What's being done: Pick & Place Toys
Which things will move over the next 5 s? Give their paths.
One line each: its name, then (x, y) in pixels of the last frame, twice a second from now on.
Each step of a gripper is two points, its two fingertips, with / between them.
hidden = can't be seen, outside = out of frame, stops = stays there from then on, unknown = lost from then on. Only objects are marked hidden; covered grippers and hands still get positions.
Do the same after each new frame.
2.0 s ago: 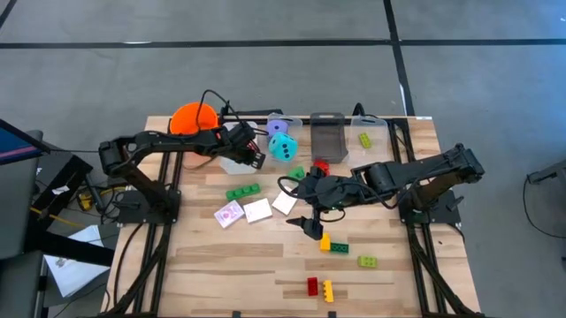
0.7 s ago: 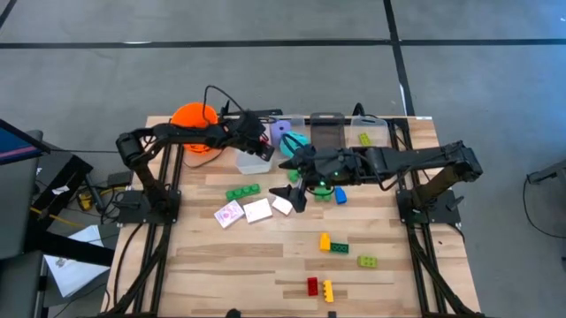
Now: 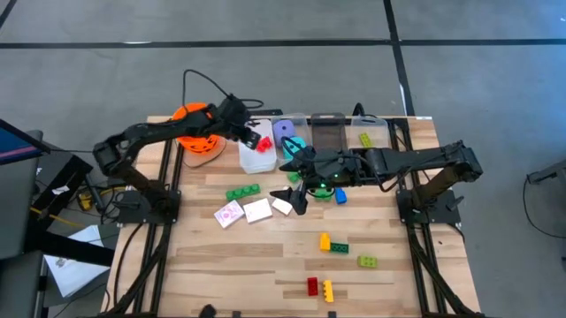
robot's left gripper: (255, 137)/(255, 137) (241, 140)/(241, 140) (241, 138)/(241, 138) (234, 122)/(234, 122) (221, 115)/(221, 115) (223, 116)/(223, 116) (223, 117)/(223, 117) (234, 139)/(234, 139) (215, 200)/(214, 205) (211, 196)/(212, 210) (211, 221)/(217, 231)
robot's right gripper: (271, 191)/(280, 168) (271, 190)/(280, 168) (340, 146)/(366, 140) (355, 144)/(377, 139) (356, 129)/(377, 129) (351, 135)/(371, 135) (342, 122)/(362, 121) (340, 141)/(359, 139) (328, 175)/(341, 161) (310, 180)/(323, 166) (314, 183)/(325, 165)

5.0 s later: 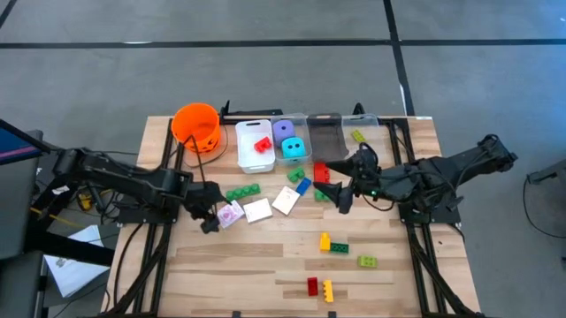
pink card box: (229, 214) (229, 214) (229, 214) (229, 214) (229, 214) (230, 216) (230, 219) (231, 222) (231, 224) (232, 226) (233, 228)
robot's left gripper: (211, 221)/(217, 231) (215, 225)/(222, 234) (234, 221)/(239, 230) (219, 208)/(226, 220) (217, 208)/(223, 219) (220, 213)/(224, 226) (219, 215)/(223, 230) (220, 218)/(224, 233) (222, 224)/(224, 240) (222, 224)/(224, 243) (226, 227)/(229, 244)
robot's right gripper: (314, 183)/(325, 165) (316, 195)/(324, 174) (314, 189)/(324, 170) (308, 170)/(318, 155) (303, 160)/(316, 147) (280, 170)/(293, 156) (274, 167)/(286, 156) stops

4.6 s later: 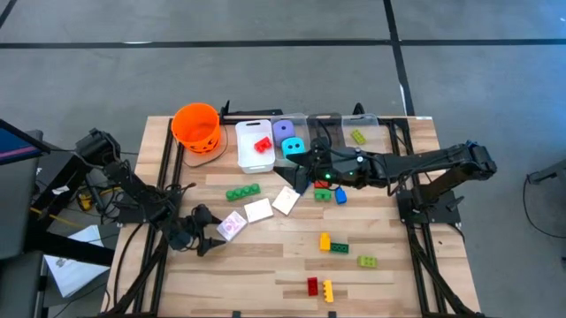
robot's left gripper: (222, 224)/(224, 243) (228, 228)/(229, 244) (233, 235)/(229, 245) (244, 228)/(250, 240) (233, 228)/(245, 238) (222, 224)/(235, 236) (220, 224)/(236, 236) (223, 225)/(240, 237) (223, 225)/(241, 235) (225, 222)/(243, 232) (226, 221)/(245, 230)
robot's right gripper: (274, 167)/(286, 156) (274, 167)/(285, 157) (273, 179)/(281, 167) (275, 188)/(282, 175) (279, 202)/(287, 186) (279, 195)/(287, 180) (279, 193)/(287, 178) (282, 198)/(290, 183) stops

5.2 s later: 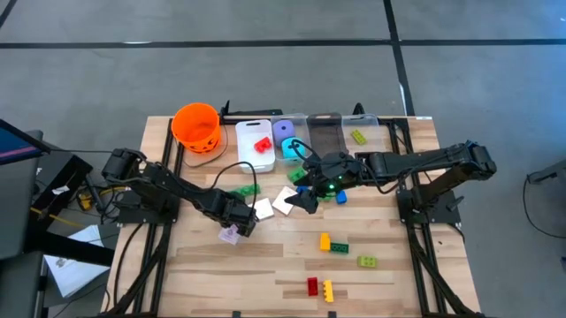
pink card box: (233, 231) (236, 232) (247, 201) (258, 170) (263, 148) (262, 143) (264, 146) (267, 151) (273, 155) stops
robot's left gripper: (227, 220)/(243, 228) (233, 222)/(247, 229) (252, 195)/(262, 202) (263, 152)/(268, 158) (264, 132)/(262, 138) (266, 130)/(262, 135) (269, 135)/(265, 138) (271, 137)/(266, 141) (279, 144)/(276, 147) (279, 140)/(276, 143) (278, 136)/(275, 140)
robot's right gripper: (285, 200)/(294, 185) (285, 200)/(294, 185) (288, 180)/(297, 165) (285, 168)/(292, 155) (285, 152)/(291, 143) (282, 149)/(289, 141) (275, 163)/(278, 154) (270, 164)/(270, 157) stops

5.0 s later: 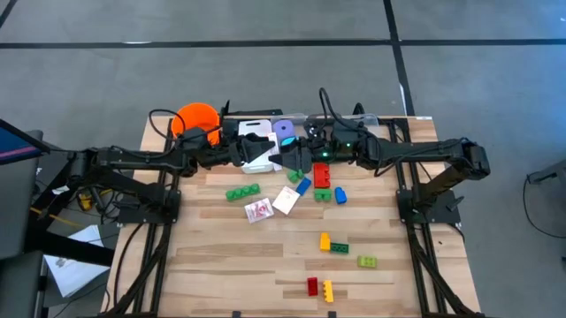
pink card box: (274, 152) (274, 151) (279, 149) (299, 142) (327, 132) (332, 136) (331, 144) (330, 149) stops
robot's left gripper: (278, 136)/(275, 140) (278, 136)/(275, 140) (268, 122)/(264, 127) (244, 117)/(242, 121) (253, 122)/(252, 125) (258, 128)/(259, 128) (261, 138)/(261, 139) (262, 141)/(261, 144) (262, 139)/(262, 147) (273, 144)/(271, 156) (288, 170)/(290, 184)
robot's right gripper: (269, 162)/(270, 155) (269, 162)/(271, 158) (270, 161)/(272, 157) (307, 138)/(316, 135) (324, 135)/(339, 133) (321, 140)/(337, 138) (319, 138)/(335, 134) (304, 156)/(318, 150) (294, 212)/(298, 196) (317, 225)/(321, 203) (367, 237)/(356, 211)

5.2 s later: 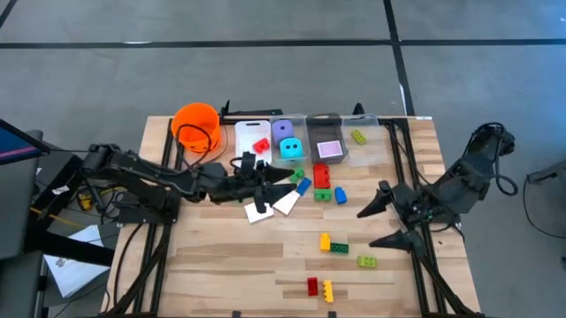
dark green block: (340, 248) (340, 248) hidden hidden hidden hidden hidden hidden (354, 186) (379, 144) (386, 127)
robot's right gripper: (370, 245)/(358, 218) (355, 262)/(353, 237) (342, 258)/(347, 236) (336, 258)/(340, 236) (336, 256)/(340, 235) (335, 254)/(337, 239) (334, 249)/(335, 243) (335, 234)/(338, 227) (349, 187)/(353, 183) (378, 139)/(384, 135) (378, 121)/(385, 118)

